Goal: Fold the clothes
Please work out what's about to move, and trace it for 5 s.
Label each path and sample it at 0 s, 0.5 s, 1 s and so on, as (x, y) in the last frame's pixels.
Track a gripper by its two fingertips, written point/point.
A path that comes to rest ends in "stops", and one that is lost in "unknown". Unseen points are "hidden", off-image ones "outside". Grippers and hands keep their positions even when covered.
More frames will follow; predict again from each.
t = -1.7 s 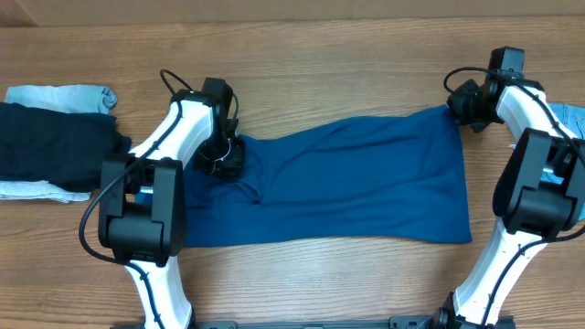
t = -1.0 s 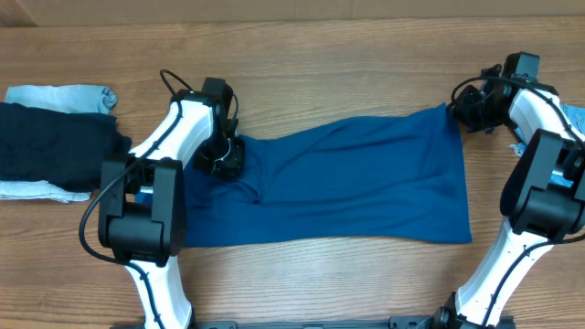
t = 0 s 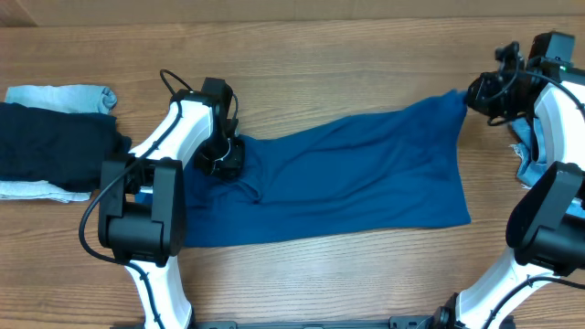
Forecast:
blue t-shirt: (320, 179) (320, 180) (320, 180) (320, 180) (318, 181) (316, 183) (316, 183) (317, 182) (318, 181) (314, 184) (306, 189)
robot's left gripper: (225, 176)/(235, 175) (225, 175)/(235, 175) (225, 176)/(235, 175) (225, 175)/(235, 175) (225, 176)/(235, 175) (225, 176)/(235, 175) (225, 176)/(237, 175) (225, 176)/(237, 175) (225, 175)/(237, 175) (224, 176)/(236, 176) (229, 165)/(246, 164)
robot's right gripper: (465, 101)/(465, 101) (466, 119)/(484, 130) (433, 102)/(452, 114) (438, 108)/(438, 108) (434, 129)/(434, 129) (462, 159)/(470, 162) (451, 131)/(471, 142) (452, 133)/(452, 133) (453, 109)/(453, 109) (468, 133)/(468, 133) (455, 138)/(456, 138)

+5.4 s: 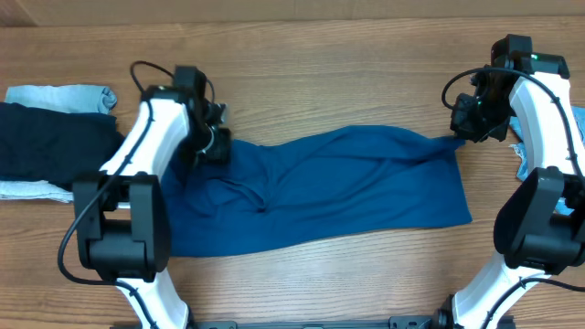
robot's left gripper: (215, 161)/(229, 161) (213, 138)/(221, 137) (253, 135)/(270, 140) (273, 162)/(277, 164) (256, 152)/(259, 154) (255, 155)/(265, 160) (224, 165)/(236, 167) (214, 169)/(225, 168) (214, 171)/(225, 171) (211, 167)/(221, 167) (220, 118)/(245, 125)
robot's right gripper: (457, 135)/(458, 136) (460, 120)/(461, 121) (449, 131)/(470, 140) (444, 126)/(475, 140) (444, 125)/(475, 140) (439, 118)/(464, 129) (434, 119)/(434, 119) (456, 123)/(457, 123) (452, 164)/(453, 164) (466, 160)/(488, 172) (457, 91)/(491, 107)

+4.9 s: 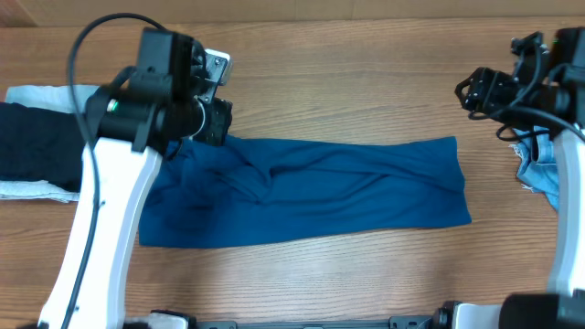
blue t-shirt: (299, 189) (299, 189) (299, 189) (299, 189) (297, 189) (297, 189) (298, 189) (298, 188) (298, 188) (301, 183) (306, 176)
robot's left gripper: (210, 115)/(231, 121) (230, 182)/(250, 188) (196, 178)/(222, 165) (211, 182)/(214, 180) (185, 173)/(187, 172) (176, 188)/(201, 180) (216, 177)/(219, 177) (216, 172)/(219, 171) (225, 167)/(232, 166) (237, 163)/(246, 164) (249, 125)/(259, 124)
robot's right gripper: (457, 90)/(489, 104) (454, 103)/(487, 121) (453, 107)/(487, 124) (453, 107)/(487, 124) (453, 107)/(487, 124) (453, 106)/(487, 124) (422, 165)/(422, 165) (463, 178)/(465, 179) (429, 148)/(431, 149) (411, 171)/(412, 171) (443, 137)/(446, 138)

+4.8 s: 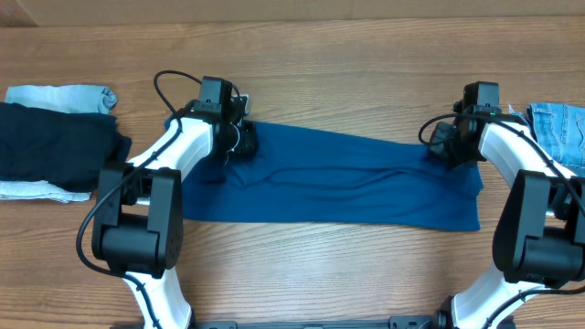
blue t-shirt: (306, 176) (306, 175) (306, 175) (306, 175) (306, 175) (307, 171) (308, 168) (308, 165) (308, 165) (308, 165) (318, 165)
robot's left gripper: (246, 145)/(256, 144) (241, 110)/(249, 110) (203, 112)/(219, 113) (198, 107)/(222, 110) (200, 106)/(225, 109) (201, 107)/(226, 109) (209, 115)/(232, 117) (141, 127)/(171, 118) (162, 157)/(189, 149) (89, 184)/(146, 160) (82, 193)/(141, 169)
robot's right gripper: (439, 150)/(442, 151) (433, 155)/(433, 156) (394, 172)/(395, 173) (386, 211)/(386, 212) (419, 186)/(419, 186) (427, 157)/(427, 157) (434, 134)/(438, 137) (441, 114)/(461, 129) (467, 140)/(492, 169) (438, 132)/(457, 150) (456, 155)/(457, 156)

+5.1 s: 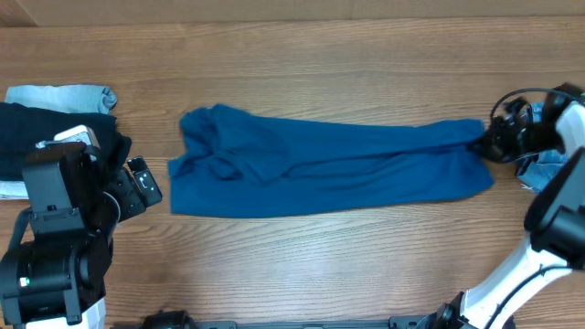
blue t-shirt: (320, 165) (350, 159) (306, 161) (282, 162) (282, 162) (282, 162) (281, 162) (280, 162) (280, 162) (286, 172) (286, 172)
robot's left gripper: (83, 193)/(141, 168) (88, 189)/(145, 165) (97, 184)/(151, 162) (109, 182)/(161, 163) (113, 183)/(164, 165) (113, 183)/(164, 165) (113, 183)/(164, 165) (113, 183)/(164, 165) (114, 183)/(164, 165) (106, 182)/(159, 168) (176, 149)/(210, 137)
robot's right gripper: (472, 147)/(473, 148) (495, 132)/(496, 133) (341, 125)/(342, 125) (249, 148)/(250, 147) (256, 146)/(272, 140) (249, 198)/(249, 198) (279, 120)/(279, 120) (210, 130)/(210, 130) (265, 166)/(265, 166) (274, 185)/(274, 185) (317, 156)/(318, 156)

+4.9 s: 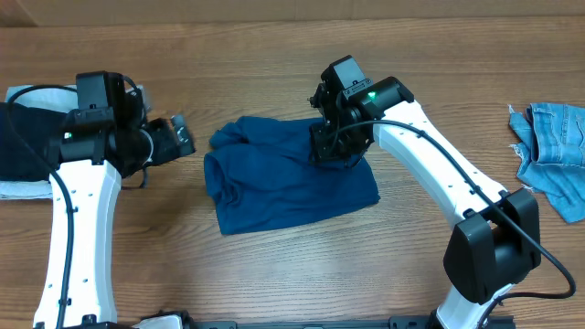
blue t-shirt: (286, 172) (286, 172) (278, 168) (269, 162) (271, 163) (274, 163) (280, 164) stops
robot's left gripper: (146, 158)/(190, 139) (250, 143)/(250, 143) (220, 135)/(220, 135) (222, 126)/(223, 126) (264, 110)/(264, 110) (281, 124)/(281, 124) (291, 87)/(291, 87) (320, 119)/(320, 119) (314, 109)/(314, 109) (324, 134)/(324, 134) (327, 117)/(328, 118)
robot's right gripper: (317, 156)/(318, 156) (320, 170)/(320, 170) (325, 181)/(325, 181) (354, 185)/(354, 185) (340, 151)/(340, 151) (344, 181)/(344, 181) (348, 159)/(348, 159) (348, 176)/(349, 176) (354, 193)/(354, 193) (349, 182)/(349, 182) (347, 185)/(347, 185)

